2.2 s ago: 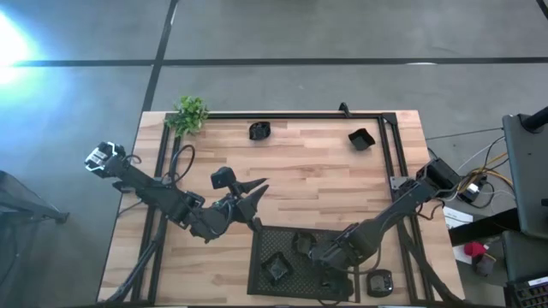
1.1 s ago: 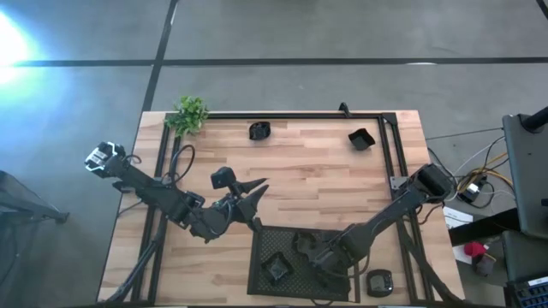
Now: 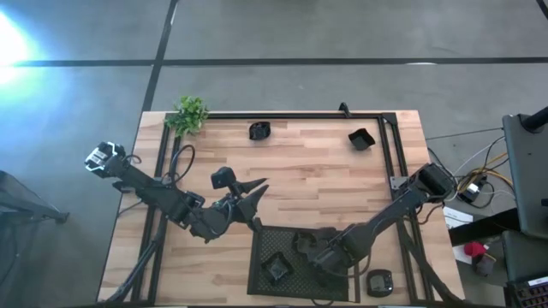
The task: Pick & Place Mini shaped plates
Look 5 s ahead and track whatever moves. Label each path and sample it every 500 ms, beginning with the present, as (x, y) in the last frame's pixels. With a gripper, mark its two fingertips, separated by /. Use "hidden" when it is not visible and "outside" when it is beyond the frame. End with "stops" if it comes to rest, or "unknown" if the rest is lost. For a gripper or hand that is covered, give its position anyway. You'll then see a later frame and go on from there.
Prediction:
robot's left gripper: (265, 178)/(268, 183) (265, 178)/(268, 183) (265, 176)/(268, 181) (253, 150)/(256, 155) (249, 133)/(252, 137) (240, 114)/(243, 116) (248, 124)/(250, 126) (248, 125)/(251, 127) stops
robot's right gripper: (324, 266)/(323, 263) (330, 273)/(329, 271) (321, 266)/(320, 263) (312, 221)/(312, 218) (320, 181)/(320, 178) (336, 171)/(337, 168) (340, 159)/(340, 156) stops

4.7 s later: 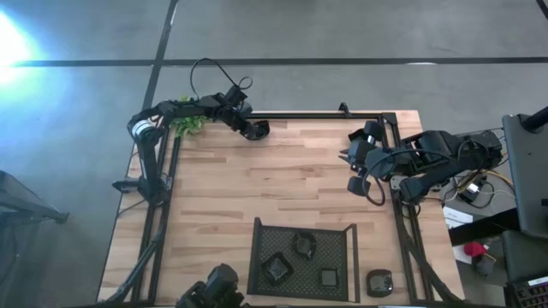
black rounded mini plate: (259, 130) (259, 131) (259, 131) (258, 132) (263, 130) (274, 146) (285, 179) (296, 213) (303, 236) (303, 243) (303, 245)
robot's left gripper: (249, 131)/(251, 132) (248, 126)/(250, 127) (247, 129)/(250, 131) (250, 131)/(251, 131) (252, 119)/(252, 119) (267, 135)/(267, 135) (292, 176)/(292, 176) (301, 210)/(301, 210) (304, 223)/(304, 223) (304, 229)/(304, 229) (304, 233)/(304, 233)
robot's right gripper: (339, 157)/(340, 153) (339, 156)/(340, 153) (339, 156)/(340, 153) (339, 156)/(340, 153) (339, 157)/(340, 153) (339, 157)/(340, 154) (339, 157)/(340, 154) (339, 158)/(340, 154) (340, 177)/(340, 174) (343, 192)/(342, 189) (343, 192)/(342, 189)

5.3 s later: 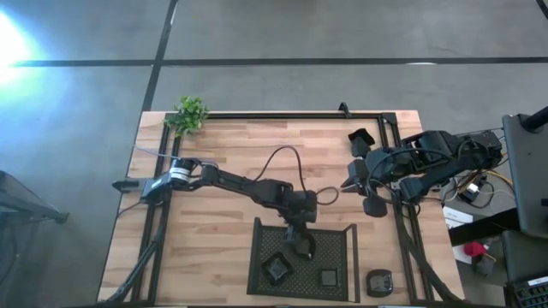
black flared square plate: (361, 139) (361, 139) hidden (361, 139) (361, 139) (361, 139) (361, 139) (361, 139) (361, 139) (358, 137) (344, 140)
robot's left gripper: (305, 230)/(304, 232) (307, 213)/(307, 216) (301, 192)/(301, 196) (296, 184)/(296, 189) stops
robot's right gripper: (343, 192)/(342, 189) (343, 183)/(343, 179) (346, 150)/(348, 147) (360, 132)/(362, 131) (356, 136)/(357, 135) (356, 141)/(359, 139) (353, 145)/(357, 143) (352, 148)/(356, 146) (353, 149)/(356, 147) (356, 148)/(356, 148) (346, 147)/(346, 147)

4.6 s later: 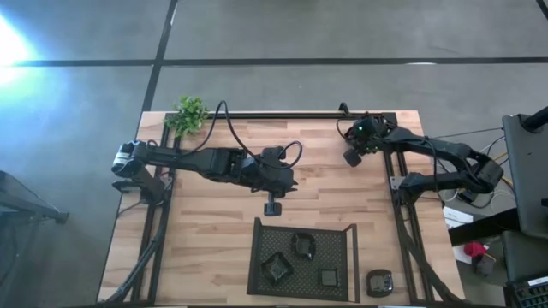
black flared square plate: (357, 137) (341, 140) (319, 171) (298, 201) (284, 239) (275, 264) stops
robot's left gripper: (296, 184)/(296, 189) (293, 181)/(293, 185) (284, 175)/(284, 180) (275, 171)/(275, 175) (271, 172)/(271, 176) (269, 173)/(270, 177) (268, 174)/(268, 178) (260, 201)/(259, 205) stops
robot's right gripper: (355, 146)/(355, 146) (343, 150)/(343, 150) (325, 173)/(325, 173) (308, 210)/(308, 210) (300, 248)/(300, 248) (287, 275)/(287, 275) (287, 278)/(287, 278) (288, 278)/(288, 278) (288, 279)/(287, 276) (286, 275)/(285, 271) (289, 284)/(288, 280)

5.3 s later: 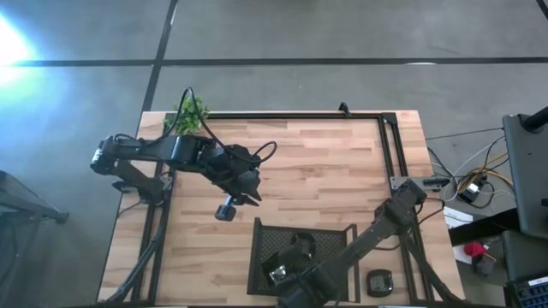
robot's right gripper: (290, 279)/(289, 276) (291, 272)/(290, 269) (299, 270)/(298, 267) (323, 255)/(323, 251) (358, 245)/(358, 242) (390, 253)/(390, 250) (381, 263)/(381, 261) (378, 267)/(378, 264) (375, 270)/(374, 267) stops

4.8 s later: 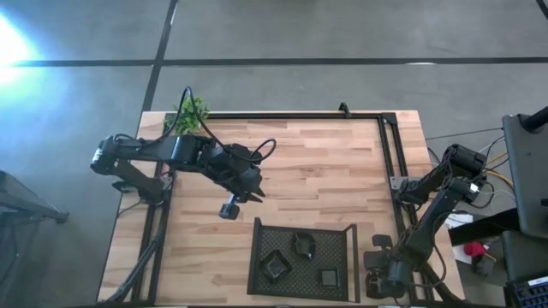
black rounded mini plate: (378, 285) (378, 285) (377, 292) (380, 291) (356, 259) (319, 223) (304, 227) (312, 235) (321, 225) (314, 228) (306, 238)
robot's right gripper: (376, 274)/(375, 271) (375, 275)/(374, 273) (374, 282)/(374, 282) (389, 281)/(389, 281) (363, 247)/(363, 247) (330, 218)/(330, 218) (315, 225)/(315, 225) (314, 225)/(314, 225) (314, 212)/(314, 212) (309, 216)/(309, 216) (303, 232)/(303, 232)

